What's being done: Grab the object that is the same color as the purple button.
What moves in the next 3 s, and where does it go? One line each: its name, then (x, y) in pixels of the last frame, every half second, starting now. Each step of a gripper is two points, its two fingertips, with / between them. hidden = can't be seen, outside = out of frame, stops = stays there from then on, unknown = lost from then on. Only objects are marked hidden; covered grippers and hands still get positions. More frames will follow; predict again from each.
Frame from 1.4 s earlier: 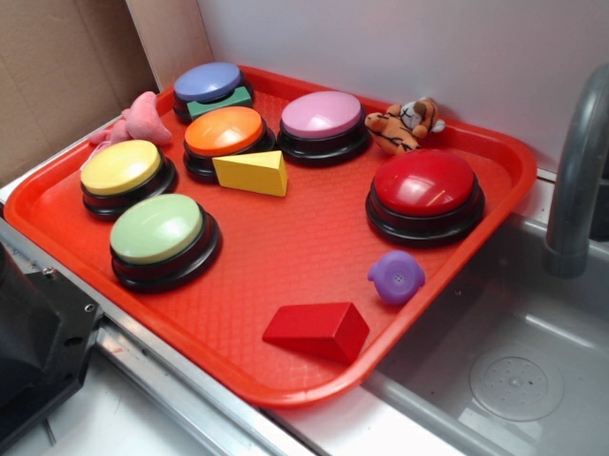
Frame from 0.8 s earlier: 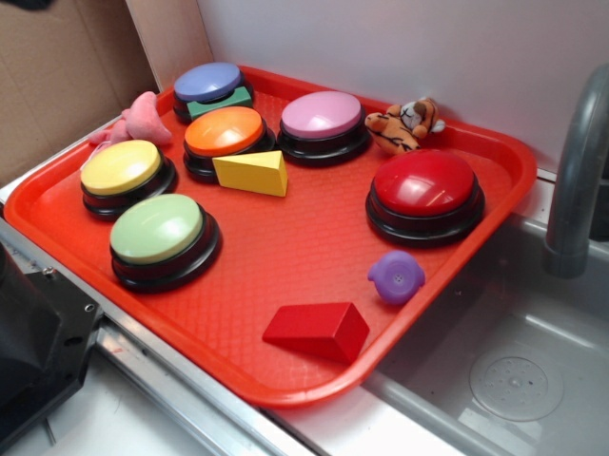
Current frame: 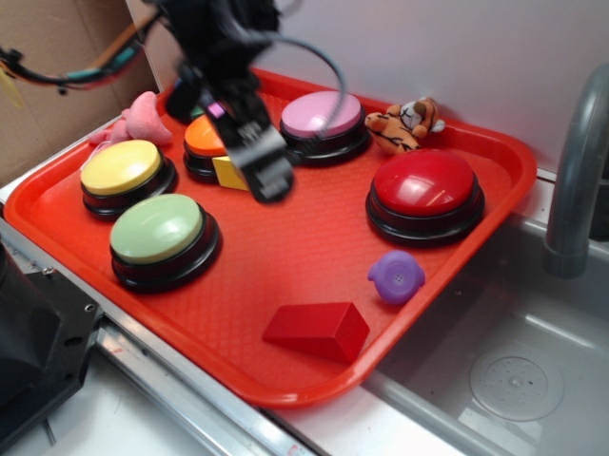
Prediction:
small purple toy: (396, 277) (396, 277) (396, 277) (396, 277) (391, 275) (366, 249) (270, 136)
robot's right gripper: (244, 141)/(277, 185) (313, 213)/(346, 260) (365, 253)/(401, 307) (396, 257)/(429, 297) (400, 260)/(422, 284) (380, 258)/(400, 278) (266, 125)/(291, 142)

